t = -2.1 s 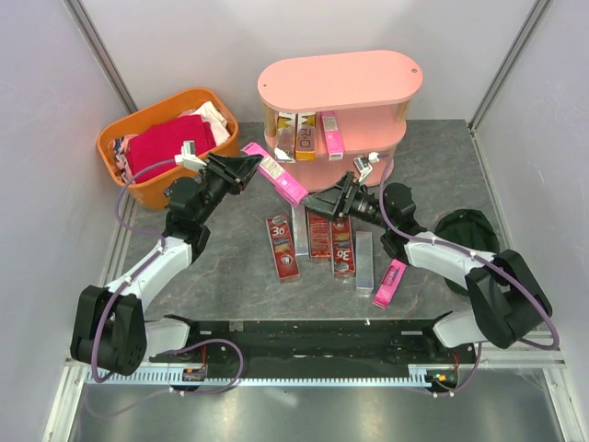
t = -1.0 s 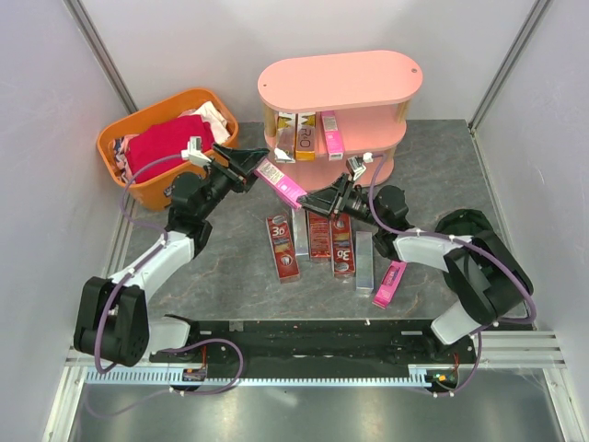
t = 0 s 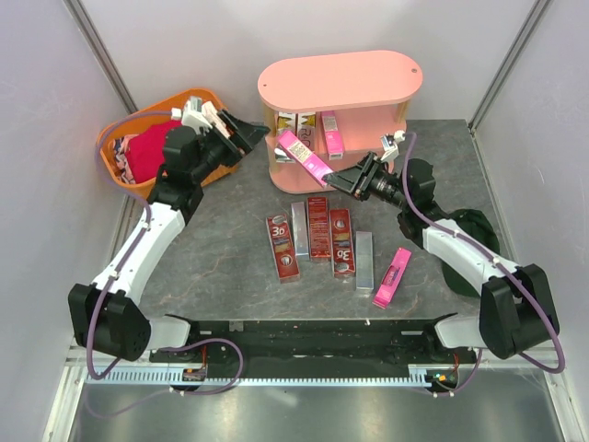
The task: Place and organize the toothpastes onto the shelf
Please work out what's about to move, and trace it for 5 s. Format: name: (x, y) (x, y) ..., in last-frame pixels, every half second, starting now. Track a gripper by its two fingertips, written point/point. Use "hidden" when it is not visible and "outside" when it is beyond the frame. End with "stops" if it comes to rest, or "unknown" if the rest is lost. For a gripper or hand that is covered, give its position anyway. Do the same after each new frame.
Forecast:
pink toothpaste box: (306, 159) (316, 142) (331, 130) (354, 126) (353, 131) (347, 133) (341, 134) stops
robot's left gripper: (251, 143)/(268, 129) (252, 163)/(269, 149) (253, 164)/(270, 151) (255, 167)/(272, 155) (258, 168)/(275, 156) (260, 169)/(277, 157) (260, 170)/(277, 157) (260, 170)/(277, 157) (260, 170)/(277, 158) (265, 176)/(282, 165) (261, 176)/(276, 164)
robot's right gripper: (325, 177)/(328, 180) (325, 164)/(328, 167) (346, 138)/(350, 143) (364, 132)/(368, 138) (362, 145)/(365, 151) (349, 152)/(352, 158) (341, 151)/(344, 158) (336, 148)/(344, 168) (341, 149)/(352, 168) (365, 180)/(385, 197) (386, 225)/(409, 242)

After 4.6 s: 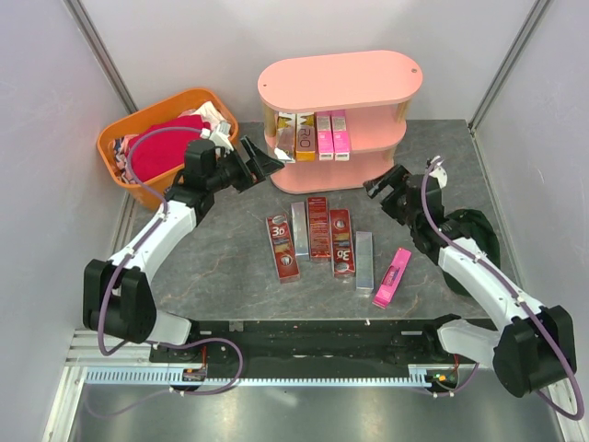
pink toothpaste box: (392, 277) (392, 277) (392, 277) (390, 273) (386, 259) (367, 212) (360, 194) (357, 194) (355, 194) (328, 188) (295, 173)
robot's left gripper: (265, 176)/(282, 165) (261, 176)/(275, 164) (262, 177)/(275, 165) (262, 178)/(275, 166) (270, 177)/(282, 167) (329, 179)/(338, 176) (348, 184)/(355, 182) (359, 191)/(363, 190) (360, 194)/(362, 193) (328, 183)/(330, 183) (291, 172)/(291, 170)
robot's right gripper: (367, 184)/(387, 202) (387, 227)/(410, 244) (394, 248)/(415, 263) (395, 259)/(404, 265) (391, 235)/(400, 240) (369, 190)/(379, 193) (360, 171)/(369, 175) (355, 169)/(364, 173) (349, 161)/(370, 172) (339, 165)/(359, 175) (293, 201)/(311, 205)

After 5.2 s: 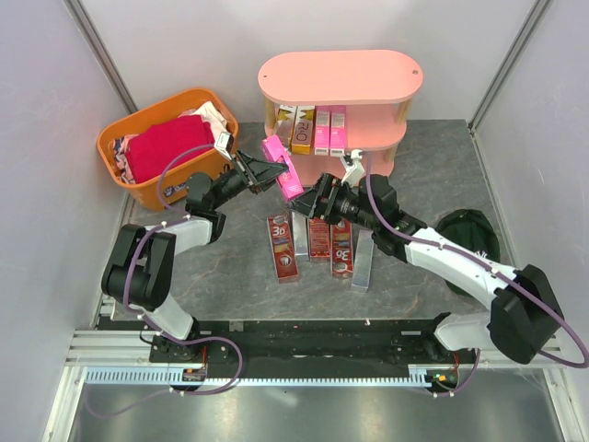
pink toothpaste box: (283, 168) (282, 169) (279, 172) (279, 174) (287, 171) (296, 173) (292, 189) (283, 192) (283, 196) (288, 196) (316, 181)
robot's left gripper: (288, 168)/(287, 166) (288, 167)/(287, 164) (288, 167)/(285, 162) (290, 171)/(287, 162) (289, 172)/(290, 163) (289, 168)/(290, 161) (292, 169)/(290, 162) (292, 169)/(289, 162) (289, 166)/(287, 160) (285, 169)/(288, 162) (272, 171)/(281, 163)
robot's right gripper: (288, 205)/(305, 209) (287, 192)/(294, 195) (287, 191)/(291, 194) (291, 189)/(295, 192) (300, 184)/(304, 186) (309, 180)/(313, 182) (300, 199)/(303, 201) (293, 200)/(299, 205) (289, 203)/(292, 206) (298, 204)/(302, 206) (330, 190)/(335, 193)

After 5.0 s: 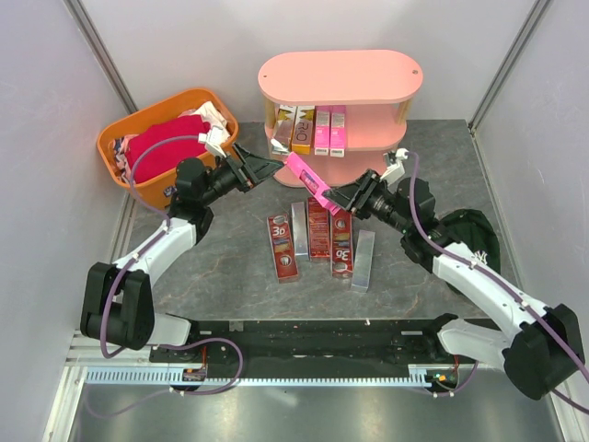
pink toothpaste box: (313, 183) (352, 154) (360, 137) (363, 128) (357, 129) stops
robot's left gripper: (273, 170)/(282, 163) (269, 170)/(278, 162) (269, 170)/(278, 162) (269, 170)/(279, 162) (269, 171)/(279, 163) (269, 171)/(279, 163) (270, 172)/(279, 164) (265, 170)/(281, 162) (274, 222)/(296, 216) (267, 237)/(292, 234) (272, 238)/(295, 235)
robot's right gripper: (325, 192)/(330, 195) (359, 167)/(364, 172) (368, 150)/(373, 155) (367, 139)/(372, 145) (360, 137)/(364, 144) (352, 138)/(359, 150) (352, 136)/(363, 156) (368, 142)/(382, 161) (369, 178)/(387, 194) (366, 188)/(385, 203) (361, 194)/(380, 208)

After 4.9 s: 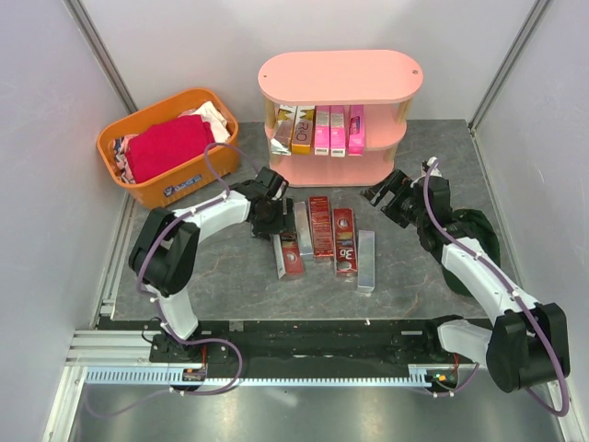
red 3D toothpaste box: (287, 246) (284, 243) (274, 222) (261, 212) (246, 203) (248, 201) (248, 202) (252, 204) (281, 212) (308, 208) (341, 187)
robot's left gripper: (270, 239)/(294, 236) (282, 233)/(292, 232) (273, 209)/(281, 206) (255, 189)/(258, 185) (243, 185)/(244, 183) (244, 184)/(244, 181) (244, 185)/(244, 182) (246, 188)/(246, 180) (234, 183)/(248, 172) (225, 185)/(242, 173) (226, 186)/(243, 174)
robot's right gripper: (363, 193)/(382, 208) (357, 197)/(375, 211) (334, 207)/(354, 216) (297, 210)/(308, 215) (278, 228)/(282, 232) (271, 237)/(273, 239) (268, 229)/(271, 233) (270, 229)/(272, 231) (292, 226)/(296, 229) (316, 228)/(322, 232) (345, 205)/(350, 212)

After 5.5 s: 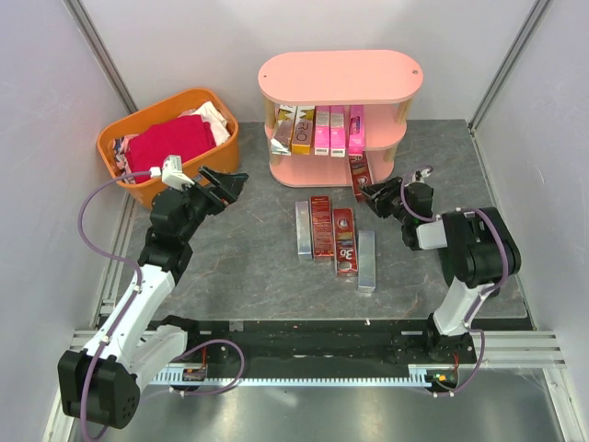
red 3D toothpaste box: (359, 170) (373, 155) (374, 157) stops
red toothpaste box with small print: (321, 227) (321, 227) (321, 227) (321, 227) (321, 227) (321, 227) (321, 227) (321, 227) (309, 227) (298, 216) (289, 206)
silver toothpaste box: (304, 229) (304, 229) (304, 229) (304, 229) (304, 229) (304, 229) (304, 229) (304, 229) (276, 237) stops
robot's left gripper: (228, 186)/(245, 174) (229, 185)/(246, 174) (231, 186)/(248, 175) (238, 187)/(255, 176) (277, 210)/(293, 203) (318, 213)/(336, 210) (316, 214)/(337, 212) (314, 209)/(335, 207) (296, 220)/(317, 219) (298, 222)/(306, 222) (288, 192)/(296, 191)
robot's right gripper: (360, 188)/(364, 196) (371, 170)/(374, 178) (372, 170)/(377, 183) (376, 170)/(383, 189) (367, 174)/(378, 192) (361, 196)/(378, 211) (361, 204)/(379, 219) (360, 207)/(378, 221) (359, 210)/(377, 224) (359, 209)/(377, 223) (353, 203)/(371, 215)

